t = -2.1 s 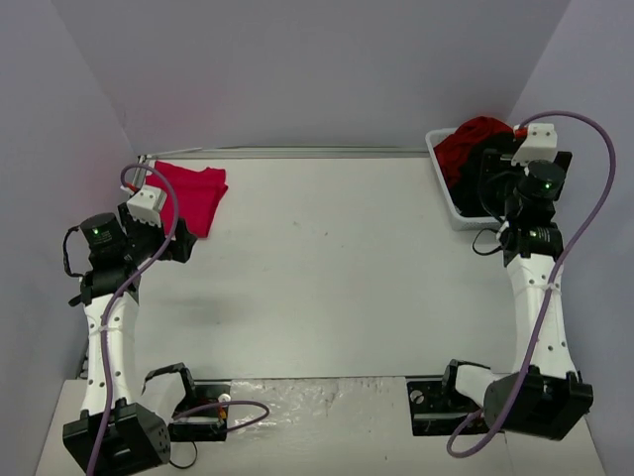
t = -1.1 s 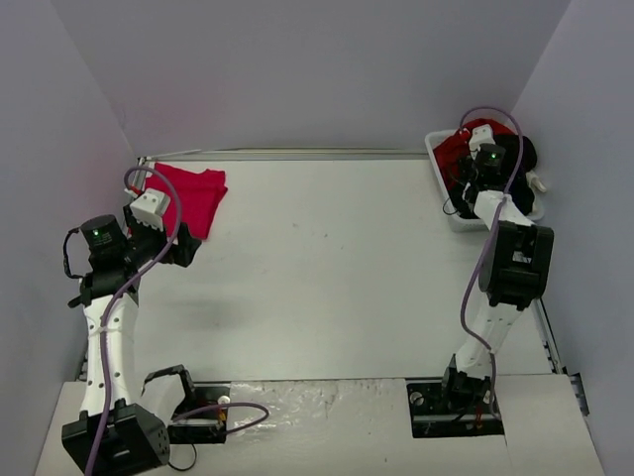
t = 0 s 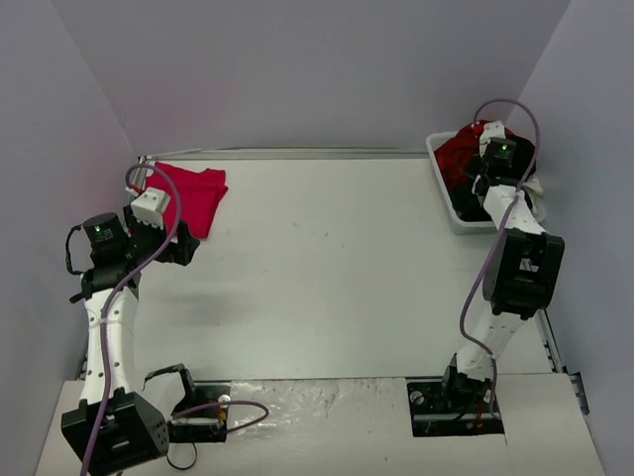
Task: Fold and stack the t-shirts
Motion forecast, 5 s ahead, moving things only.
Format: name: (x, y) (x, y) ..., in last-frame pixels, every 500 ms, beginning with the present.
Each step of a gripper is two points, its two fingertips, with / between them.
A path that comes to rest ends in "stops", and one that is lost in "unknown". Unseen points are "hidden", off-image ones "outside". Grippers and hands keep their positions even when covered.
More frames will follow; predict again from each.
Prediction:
black t-shirt: (492, 178) (485, 176) (422, 154) (367, 247) (355, 278) (347, 298) (340, 272) (333, 243) (346, 229) (356, 221) (356, 222)
left gripper: (200, 241)/(187, 222) (200, 240)/(186, 222) (199, 239)/(185, 221) (204, 243)/(190, 224) (222, 255)/(205, 232) (247, 274)/(234, 244) (240, 268)/(230, 238) (230, 261)/(221, 230) (252, 266)/(246, 234) (283, 269)/(279, 235) (301, 253)/(299, 224)
right gripper: (479, 167)/(485, 167) (484, 148)/(490, 147) (438, 135)/(441, 129) (394, 199)/(397, 194) (381, 235)/(384, 229) (353, 269)/(373, 292) (339, 245)/(353, 262) (328, 217)/(333, 222) (348, 221)/(359, 232) (365, 226)/(381, 243) (364, 228)/(380, 245)

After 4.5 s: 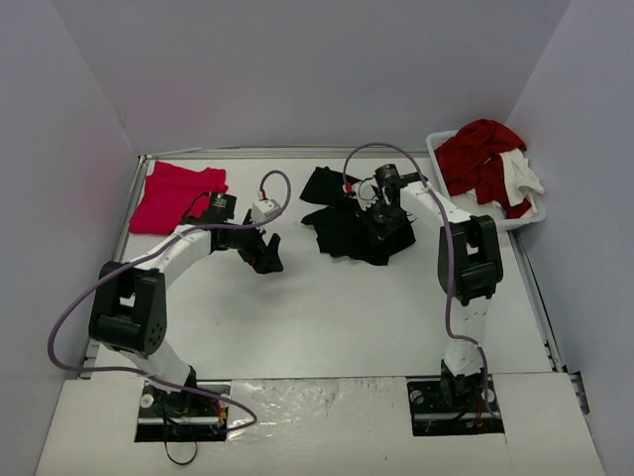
black t-shirt: (356, 221) (356, 222) (356, 223) (345, 218) (331, 213) (328, 215) (326, 218) (323, 219) (319, 220) (314, 215) (308, 209)
left gripper: (282, 269)/(278, 235) (301, 254)/(299, 224) (320, 238)/(320, 214) (307, 223)/(307, 207) (288, 207)/(288, 200) (282, 209)/(282, 203) (279, 213)/(279, 207) (276, 213)/(276, 207) (274, 213)/(274, 207) (248, 209)/(248, 203) (215, 204)/(215, 198)
right gripper: (365, 226)/(381, 243) (364, 227)/(380, 245) (363, 229)/(380, 248) (374, 214)/(386, 241) (387, 196)/(393, 232) (368, 201)/(375, 235) (343, 213)/(352, 242) (333, 219)/(344, 245) (326, 225)/(339, 247) (356, 204)/(365, 220) (397, 174)/(401, 183)

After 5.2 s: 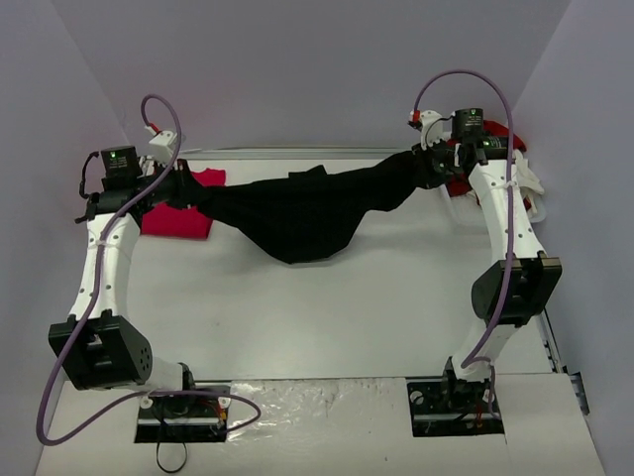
black t-shirt: (305, 206) (301, 196) (321, 214) (332, 230) (333, 236) (331, 239) stops
left gripper: (201, 201)/(201, 195) (195, 190)/(195, 184) (184, 165)/(181, 160) (195, 175)/(175, 160) (228, 182)/(204, 160) (266, 177)/(246, 153) (304, 172)/(289, 146) (325, 180)/(309, 156) (337, 186)/(320, 165) (333, 191)/(321, 178) (330, 194)/(324, 188)
right gripper: (413, 162)/(415, 169) (416, 141)/(418, 148) (444, 131)/(446, 138) (442, 139)/(444, 146) (425, 163)/(428, 176) (409, 190)/(414, 212) (393, 216)/(399, 248) (389, 223)/(398, 260) (389, 224)/(397, 262) stops

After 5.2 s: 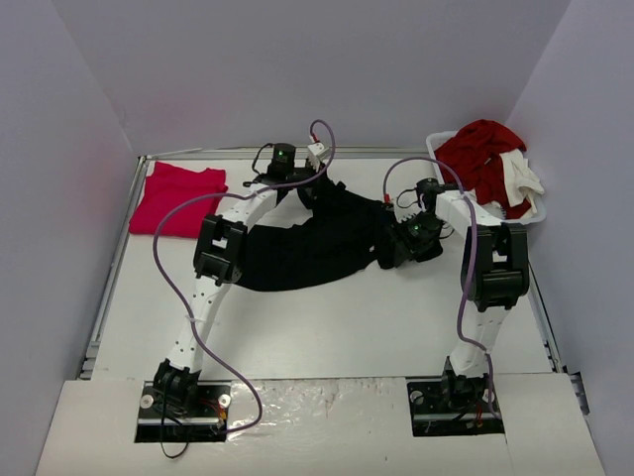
black t-shirt: (329, 241) (304, 232) (267, 239) (265, 244) (265, 245) (265, 245) (283, 230) (308, 209) (318, 205) (328, 234) (327, 216)
left gripper: (330, 194)/(326, 190) (298, 159)/(296, 153) (246, 157)/(244, 151) (233, 196)/(229, 193) (227, 212)/(223, 209) (225, 218)/(221, 215) (204, 188)/(201, 184) (177, 146)/(175, 140) (161, 153)/(160, 146) (171, 194)/(170, 187) (164, 161)/(163, 154)
right gripper: (389, 229)/(398, 266) (388, 232)/(399, 269) (384, 210)/(393, 249) (352, 193)/(353, 233) (331, 181)/(325, 219) (308, 176)/(305, 198) (351, 164)/(352, 171) (417, 141)/(418, 148) (449, 151)/(450, 158) (450, 185)/(452, 192) (464, 138)/(466, 145)

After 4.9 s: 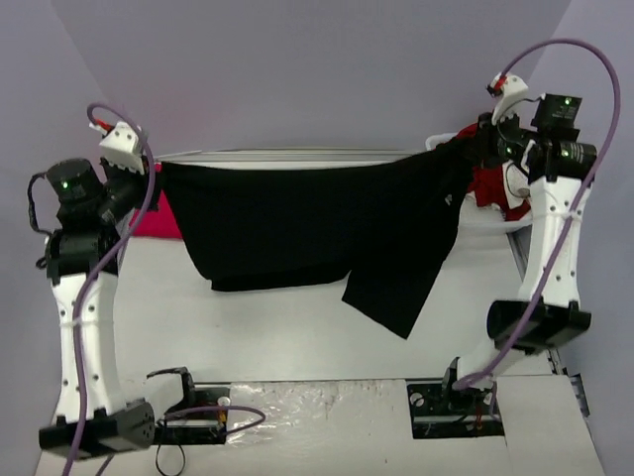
black t-shirt: (327, 223) (326, 196) (325, 207) (321, 237) (331, 246) (334, 241) (334, 238) (334, 238) (334, 238) (334, 236) (334, 224)
left gripper: (162, 173)/(161, 166) (168, 128)/(167, 122) (155, 187)/(153, 180) (161, 201)/(160, 194) (164, 169)/(164, 162) (217, 171)/(203, 169) (231, 195)/(214, 194) (227, 280)/(217, 260) (229, 295)/(218, 274) (234, 267)/(229, 261) (234, 235)/(230, 232)
right gripper: (466, 147)/(468, 154) (460, 114)/(462, 121) (477, 162)/(478, 169) (479, 170)/(481, 178) (472, 139)/(474, 146) (428, 148)/(446, 149) (416, 168)/(430, 186) (417, 208)/(429, 241) (418, 236)/(428, 259) (417, 245)/(422, 251) (413, 230)/(417, 234)

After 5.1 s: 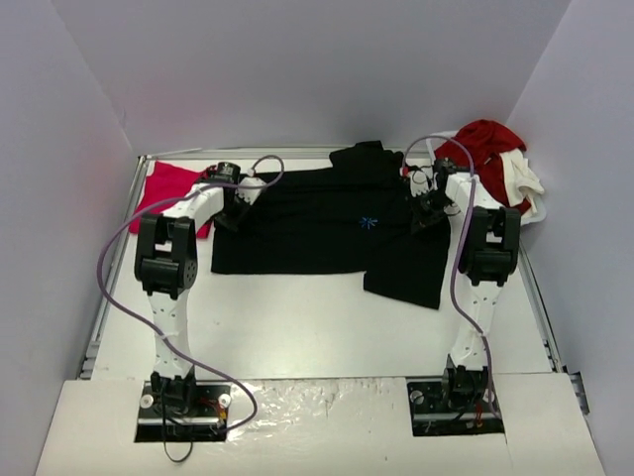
left gripper: (234, 231)/(230, 228) (228, 221)/(221, 216) (219, 219)/(205, 209) (218, 246)/(210, 233) (217, 273)/(216, 257) (220, 283)/(220, 266) (222, 267)/(221, 263) (216, 264)/(212, 261) stops
right gripper: (412, 228)/(416, 232) (407, 204)/(413, 218) (401, 183)/(411, 211) (401, 192)/(411, 222) (400, 203)/(410, 234) (400, 205)/(410, 237) (400, 208)/(411, 240) (402, 230)/(416, 263) (408, 270)/(436, 292) (402, 269)/(432, 289) (413, 255)/(426, 264)

